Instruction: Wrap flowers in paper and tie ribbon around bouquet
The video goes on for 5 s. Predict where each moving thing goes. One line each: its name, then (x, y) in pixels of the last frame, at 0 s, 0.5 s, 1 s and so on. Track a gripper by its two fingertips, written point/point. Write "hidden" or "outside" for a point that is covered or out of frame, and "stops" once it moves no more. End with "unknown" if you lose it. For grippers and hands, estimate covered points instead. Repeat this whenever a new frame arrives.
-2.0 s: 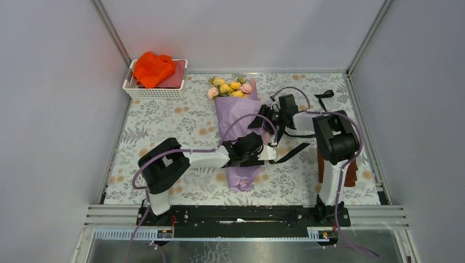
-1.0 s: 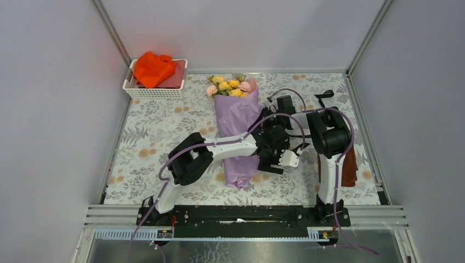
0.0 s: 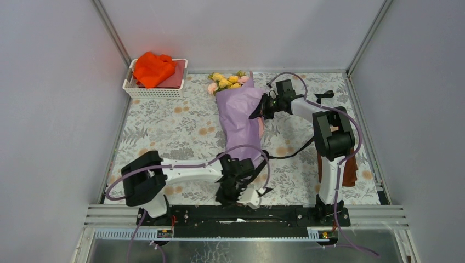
flower bouquet in purple paper: (239, 122) (239, 122) (241, 120) (243, 125) (245, 132) stops
black ribbon: (304, 147) (280, 160) (274, 156) (270, 147) (267, 139) (267, 138) (267, 138) (266, 138) (260, 137) (251, 136) (251, 136)
robot's left gripper: (225, 207)/(225, 207) (195, 190)/(195, 190) (200, 138)/(200, 138) (196, 103)/(196, 103) (242, 114)/(242, 114) (255, 143)/(255, 143) (256, 143)/(256, 143) (256, 142)/(256, 142) (256, 142)/(256, 142) (253, 146)/(253, 146) (255, 141)/(255, 141)
robot's right gripper: (250, 117)/(250, 117) (250, 116)/(250, 116) (250, 112)/(250, 112) (254, 127)/(254, 127) (256, 137)/(256, 137) (262, 128)/(268, 131) (310, 104)/(321, 111) (310, 115)/(311, 115) (298, 98)/(298, 98) (265, 109)/(265, 109) (257, 120)/(257, 120)

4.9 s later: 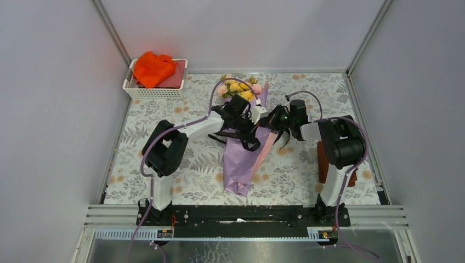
robot's left gripper: (255, 143)/(255, 143) (256, 143)/(256, 143) (269, 121)/(269, 121) (278, 121)/(279, 123) (252, 104)/(260, 112) (244, 116)/(251, 121) (244, 123)/(245, 124) (241, 131)/(241, 131) (241, 130)/(241, 130) (242, 129)/(242, 129) (243, 119)/(243, 119)
robot's right gripper: (257, 121)/(257, 121) (244, 113)/(244, 113) (244, 125)/(244, 125) (244, 128)/(244, 128) (245, 130)/(245, 130) (245, 130)/(245, 130) (245, 130)/(245, 130) (251, 126)/(256, 127) (254, 139)/(259, 139) (256, 142)/(256, 142) (259, 116)/(259, 116)

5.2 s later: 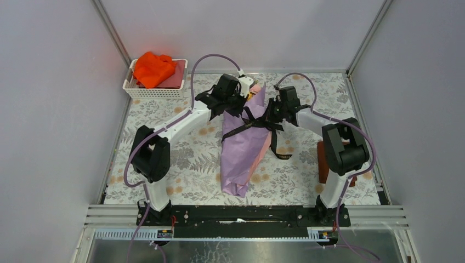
robot's left gripper: (242, 110)/(242, 110) (233, 111)/(233, 111) (208, 120)/(218, 129) (238, 118)/(241, 133) (242, 120)/(244, 131) (242, 113)/(245, 127) (243, 121)/(243, 121) (241, 114)/(241, 114) (244, 118)/(244, 118) stops
robot's right gripper: (261, 118)/(261, 118) (255, 114)/(255, 114) (252, 118)/(252, 118) (251, 117)/(251, 117) (254, 117)/(254, 117) (257, 125)/(257, 125) (255, 128)/(255, 128) (259, 122)/(262, 123) (265, 120)/(269, 120) (270, 128)/(276, 129) (272, 143)/(275, 144)

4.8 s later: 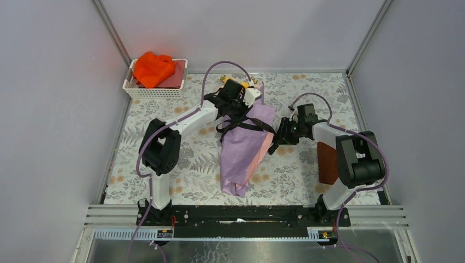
robot's right gripper: (272, 141)/(278, 143) (280, 137)/(280, 137) (265, 97)/(265, 97) (248, 122)/(248, 122) (251, 134)/(255, 134) (256, 118)/(267, 119) (256, 117)/(259, 117) (248, 132)/(249, 132) (253, 115)/(261, 117) (264, 115)/(270, 115) (249, 138)/(254, 135)

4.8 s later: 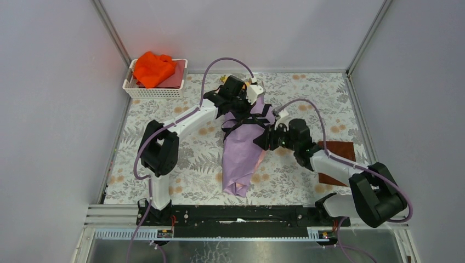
black ribbon: (247, 121) (247, 120) (247, 122) (247, 124) (247, 125) (247, 125) (247, 125) (247, 126) (248, 130) stops
robot's left gripper: (249, 116)/(249, 116) (250, 116)/(250, 116) (243, 126)/(243, 126) (243, 129)/(243, 129) (245, 127)/(245, 127) (247, 128)/(247, 128) (248, 125)/(248, 125) (246, 123)/(247, 123) (238, 124)/(246, 135) (231, 123)/(240, 132) (232, 122)/(232, 122)
robot's right gripper: (253, 140)/(258, 138) (253, 132)/(258, 128) (256, 126)/(262, 122) (251, 130)/(255, 125) (247, 128)/(251, 123) (245, 124)/(251, 118) (249, 120)/(249, 120) (250, 132)/(250, 132) (255, 147)/(255, 147) (255, 149)/(255, 149) (260, 145)/(260, 145)

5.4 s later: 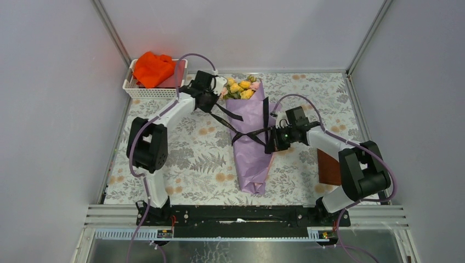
black ribbon: (243, 129) (241, 134) (238, 134) (234, 132) (234, 131) (234, 132) (234, 132) (234, 132) (237, 132) (249, 135) (246, 138)
robot's left gripper: (210, 109)/(210, 109) (195, 115)/(195, 115) (200, 116)/(200, 116) (207, 119)/(207, 119) (207, 121)/(207, 121) (208, 121)/(208, 121) (208, 121)/(208, 121) (208, 121)/(208, 121) (207, 122)/(207, 122) (169, 134)/(169, 134) (148, 131)/(148, 131)
robot's right gripper: (265, 151)/(265, 151) (271, 158)/(271, 158) (256, 145)/(257, 145) (237, 119)/(238, 119) (243, 117)/(251, 117) (223, 145)/(228, 138) (224, 148)/(228, 143) (226, 146)/(226, 146) (247, 115)/(247, 115) (330, 146)/(330, 146) (338, 144)/(338, 144)

